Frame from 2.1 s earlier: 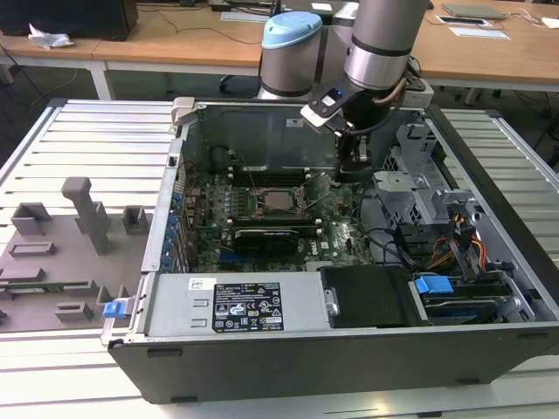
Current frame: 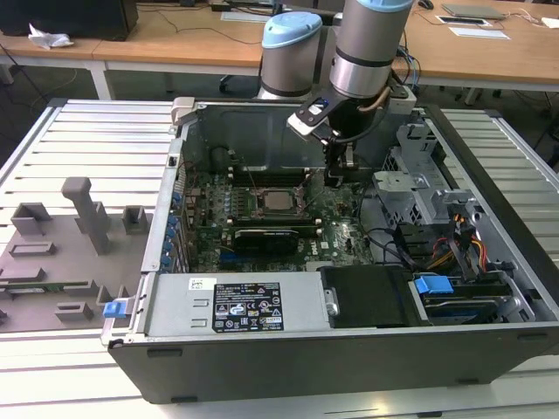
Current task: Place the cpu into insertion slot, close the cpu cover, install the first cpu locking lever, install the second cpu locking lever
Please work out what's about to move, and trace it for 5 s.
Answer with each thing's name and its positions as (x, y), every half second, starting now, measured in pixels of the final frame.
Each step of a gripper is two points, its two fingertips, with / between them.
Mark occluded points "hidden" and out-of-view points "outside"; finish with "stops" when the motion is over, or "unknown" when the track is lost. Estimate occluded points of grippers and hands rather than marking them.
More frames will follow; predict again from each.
metal CPU socket cover: (308, 189) (305, 188) (302, 188) (301, 188) (299, 188) (298, 188) (291, 193) (281, 199) stops
thin metal CPU locking lever: (314, 200) (311, 199) (308, 198) (306, 198) (304, 198) (302, 197) (300, 197) (298, 197) (296, 198) stops
gripper: (329, 185)/(329, 184) (324, 183)/(324, 183) (320, 182)/(320, 182) (315, 182)/(315, 181) (312, 181)/(311, 181) (309, 181)/(309, 180) (307, 180)/(307, 180) (306, 180)/(306, 180) (290, 185)/(290, 185) (284, 190)/(284, 189) (283, 194)/(283, 193)

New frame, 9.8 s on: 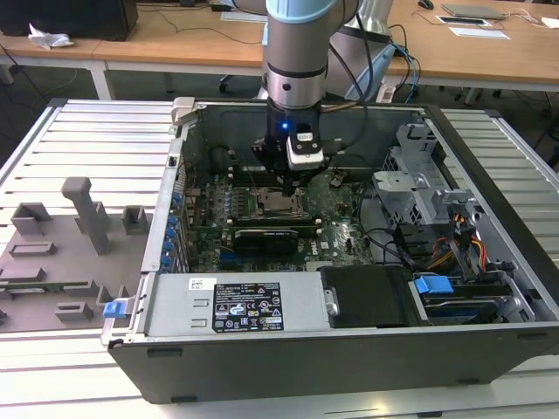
thin metal CPU locking lever: (293, 201) (293, 201) (293, 202) (293, 202) (293, 203) (290, 203) (288, 204) (286, 205) (283, 206) (281, 208) (279, 209)
gripper: (288, 195)/(288, 195) (291, 194)/(290, 194) (291, 194)/(290, 194) (290, 196)/(290, 196) (289, 197)/(288, 197) (280, 198)/(280, 198) (279, 199)/(278, 199) (276, 200)/(275, 200) (272, 200)/(272, 200) (268, 201)/(268, 201) (265, 203)/(265, 203)

